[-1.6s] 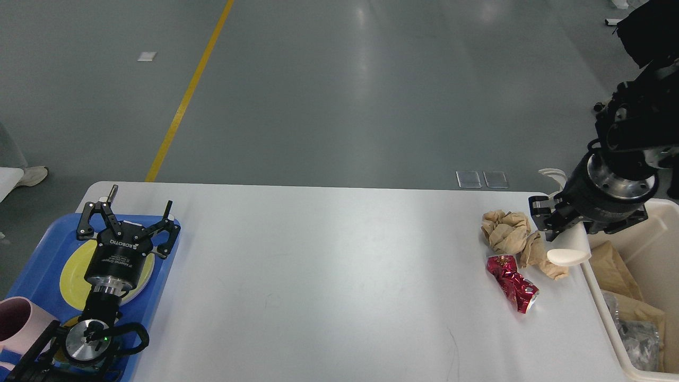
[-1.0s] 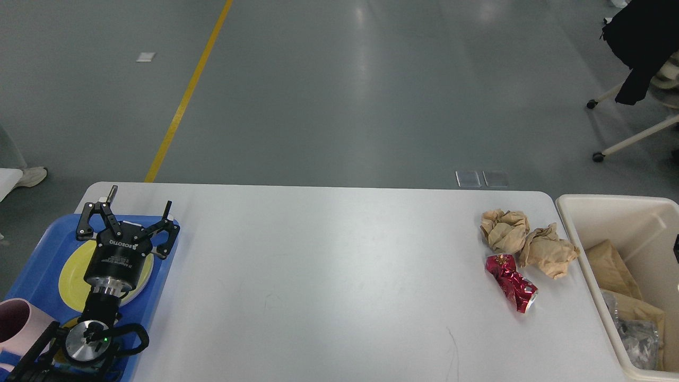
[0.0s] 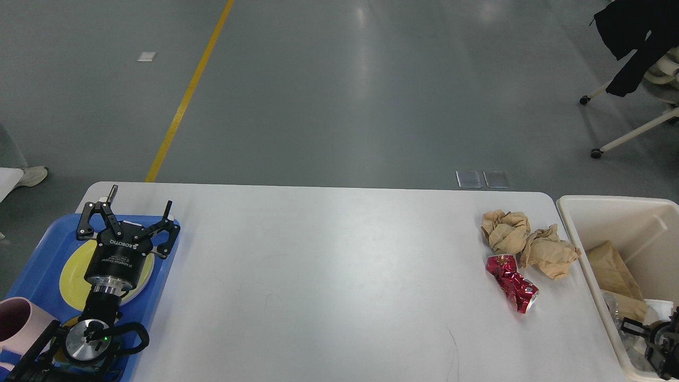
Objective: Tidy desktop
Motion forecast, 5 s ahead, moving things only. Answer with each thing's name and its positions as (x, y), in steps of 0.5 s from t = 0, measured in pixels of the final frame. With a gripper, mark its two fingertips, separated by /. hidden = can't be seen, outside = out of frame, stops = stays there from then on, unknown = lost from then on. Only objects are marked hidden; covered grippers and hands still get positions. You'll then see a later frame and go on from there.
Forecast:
white paper cup: (657, 318) (646, 339) (639, 355) (642, 357) (639, 355) (639, 355) (639, 355) hidden hidden hidden (639, 355)
crumpled brown paper: (548, 253) (548, 253) (549, 253) (552, 255) (548, 253) (549, 253) (551, 253) (553, 253) (556, 253) (565, 256) (581, 258)
robot's right gripper: (635, 326)/outside (640, 321)/outside (670, 285)/outside (645, 209)/outside (563, 229)/(631, 218) (564, 206)/(624, 204) (548, 214)/(593, 221) (539, 238)/(581, 249) (534, 251)/(574, 262) (560, 261)/(560, 261) (559, 262)/(559, 262)

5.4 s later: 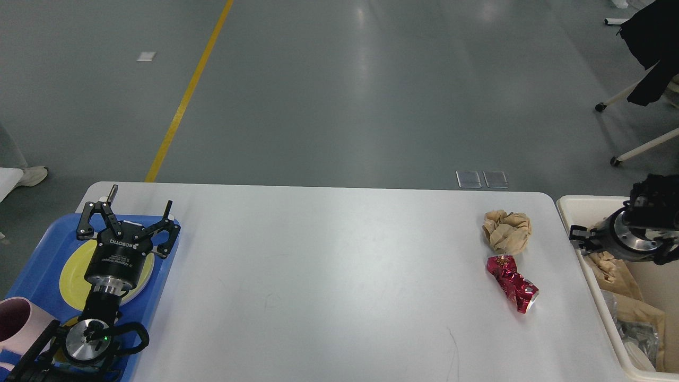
crumpled brown paper: (609, 255) (644, 268) (674, 280) (663, 303) (656, 320) (654, 318) (640, 317) (636, 318) (639, 321) (635, 317) (635, 317)
robot's right gripper: (597, 253)/(597, 253) (645, 275)/(645, 275) outside (665, 331)/(665, 331) (646, 334)/(660, 339) (632, 324)/outside (638, 324)/outside (651, 275)/outside (592, 210)/(658, 200) (540, 225)/(605, 212) (488, 180)/(534, 174)

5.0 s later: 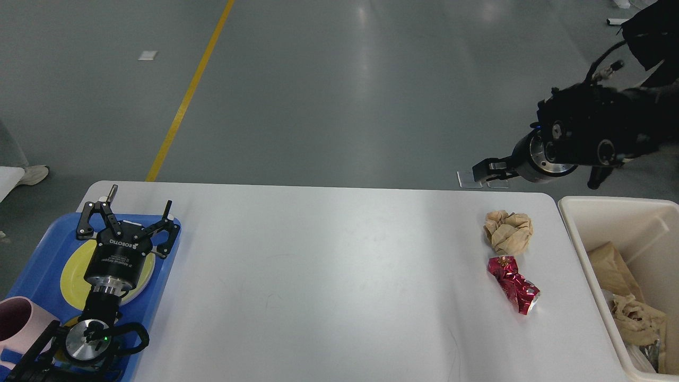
crumpled brown paper: (508, 232) (505, 232) (506, 230) (506, 229) (508, 228) (510, 221) (539, 202) (573, 229) (594, 233) hidden (658, 320)
robot's right gripper: (488, 180)/(535, 173) (491, 210)/(532, 214) (493, 226)/(530, 233) (506, 237)/(521, 240) (516, 242)/(516, 242) (517, 229)/(517, 229) (560, 208)/(560, 208) (592, 240)/(592, 240) outside outside (663, 341)/(663, 341)

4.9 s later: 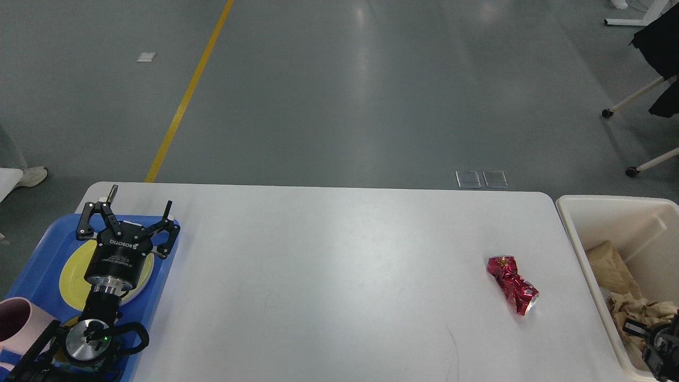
crumpled brown paper: (658, 320) (658, 319) (650, 340) (655, 349) stops
robot's right gripper: (660, 339)/(660, 339) (644, 329)/outside (645, 328)/outside outside (647, 222)/outside (560, 231)/(626, 217) (518, 240)/(572, 229) (510, 288)/(551, 275) (503, 291)/(542, 280) (497, 294)/(530, 286) (510, 289)/(510, 289)

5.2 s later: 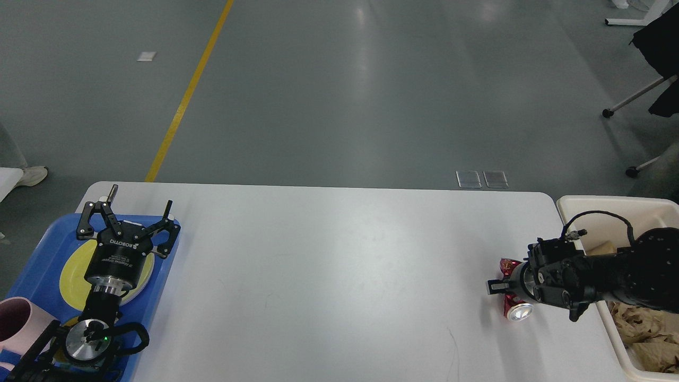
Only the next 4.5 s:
crushed red can: (516, 290) (518, 296) (578, 277) (637, 260) (675, 298) (661, 337) (654, 342) (635, 348) stops
robot's right gripper: (509, 289)/(509, 289) (517, 294)/(517, 294) (564, 252)/(564, 252) (623, 252)/(623, 252) outside (667, 330)/(667, 330) (642, 317)/outside (648, 312)/outside (643, 212)/(649, 253) (603, 151)/(564, 180)

